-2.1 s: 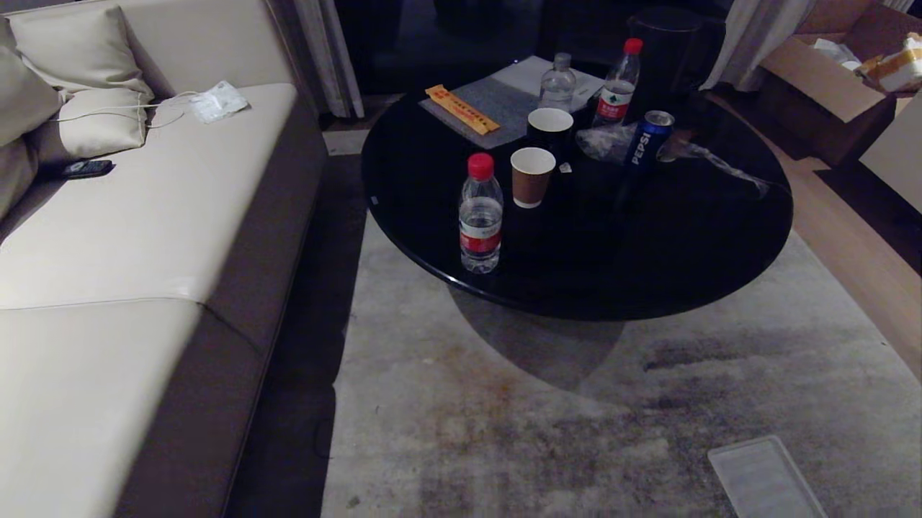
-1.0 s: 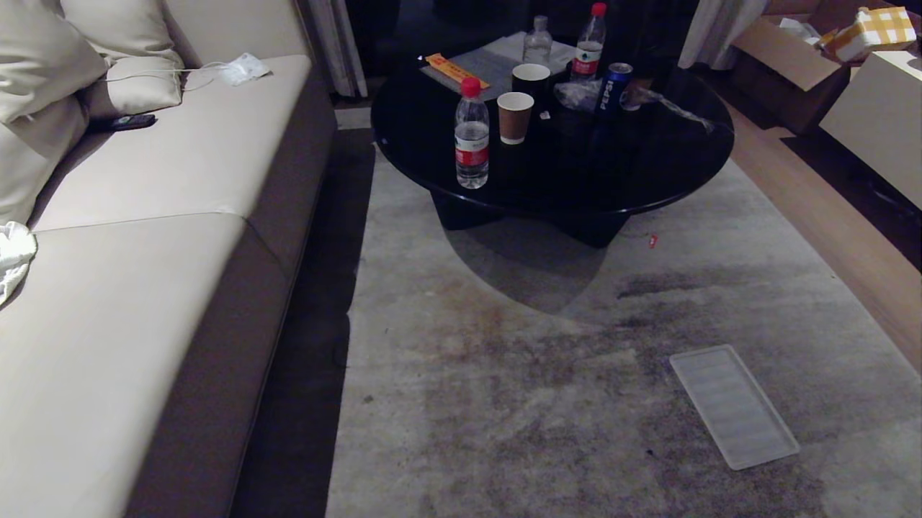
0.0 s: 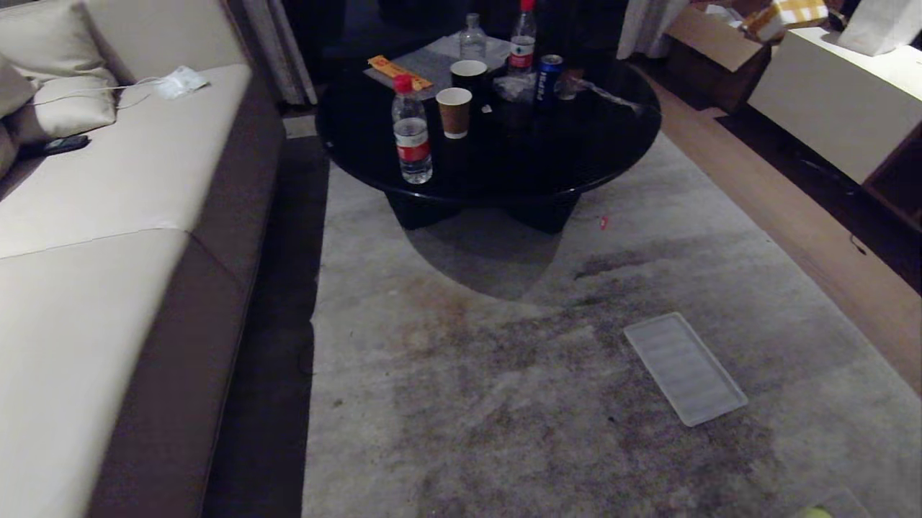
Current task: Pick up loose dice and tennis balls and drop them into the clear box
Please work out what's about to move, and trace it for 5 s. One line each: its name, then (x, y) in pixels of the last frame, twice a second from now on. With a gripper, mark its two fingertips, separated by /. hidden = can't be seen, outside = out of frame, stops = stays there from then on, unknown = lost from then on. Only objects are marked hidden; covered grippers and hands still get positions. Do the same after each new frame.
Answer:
tennis ball: hidden (765, 505) (680, 438) (602, 395) (598, 381) (594, 367) (600, 349) (607, 332) (615, 315) (625, 299) (638, 283)

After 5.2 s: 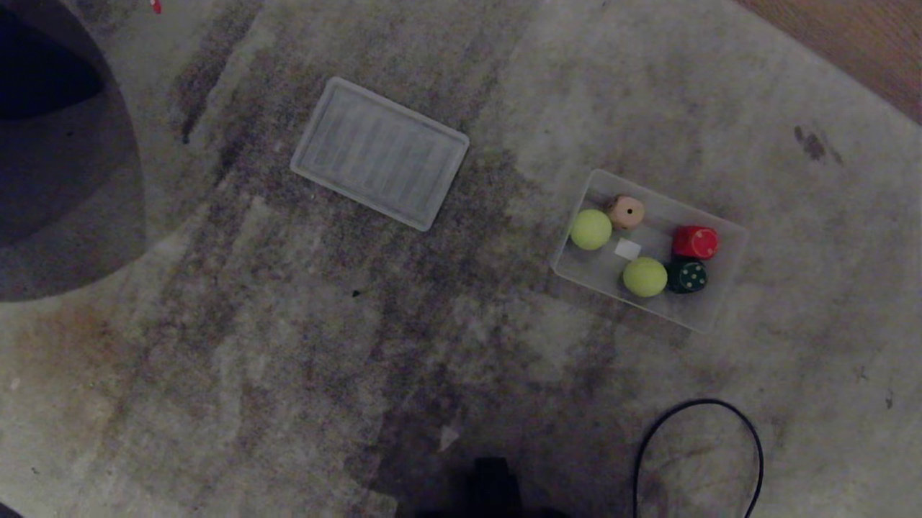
yellow die: hidden hidden hidden hidden (849, 388) (732, 243) (694, 205) stops
tennis ball: (644, 276) (659, 266) (673, 256) (680, 250) (680, 250) (678, 252) (680, 254) (686, 257) stops
robot's right gripper: outside outside outside outside (852, 375)/(898, 383) (706, 230)/(735, 244) (693, 222)/(743, 235) (750, 293)/(782, 302) (885, 471)/(886, 471) outside outside

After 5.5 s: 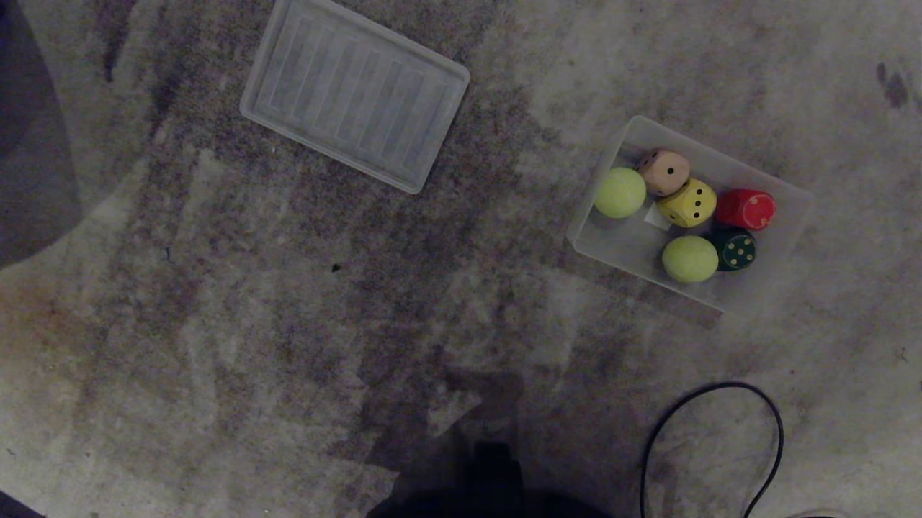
yellow die: (689, 203) (668, 219) (646, 239) (631, 258) (617, 277) (607, 297) (599, 316) (593, 335) (587, 355) (585, 375) (581, 395)
tennis ball: (690, 259) (672, 271) (651, 284) (638, 300) (625, 316) (616, 333) (609, 349) (603, 367) (599, 385) (596, 404) (593, 423)

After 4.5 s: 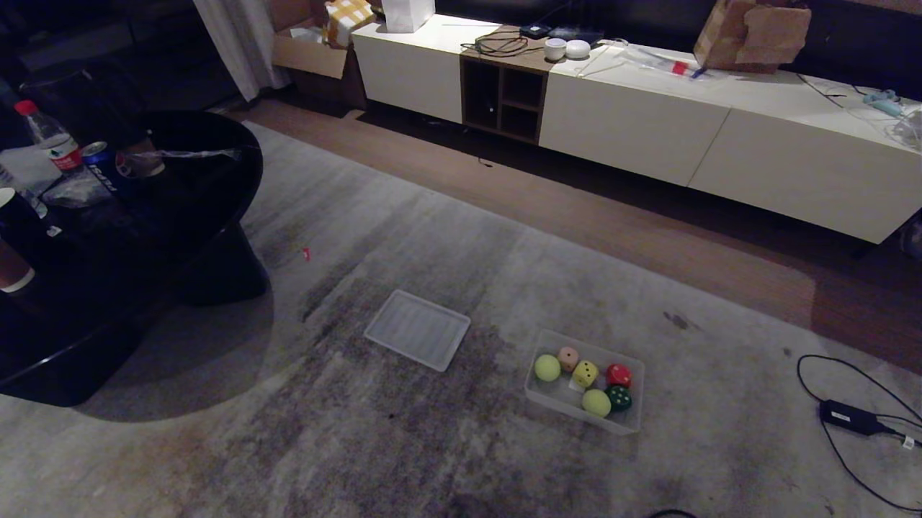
yellow die: (585, 374) (582, 394) (580, 413) (615, 436) (674, 462) (749, 509) hidden hidden hidden hidden hidden
tennis ball: (596, 403) (593, 422) (592, 440) (627, 465) (684, 495) hidden hidden hidden hidden hidden hidden

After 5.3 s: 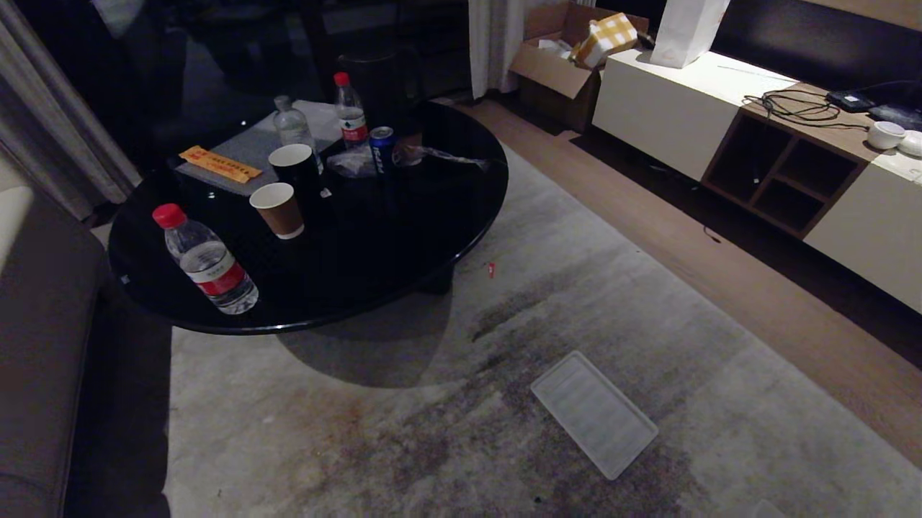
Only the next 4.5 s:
yellow die: hidden hidden hidden hidden hidden (814, 502) (820, 494) (829, 482) (839, 473) (847, 468)

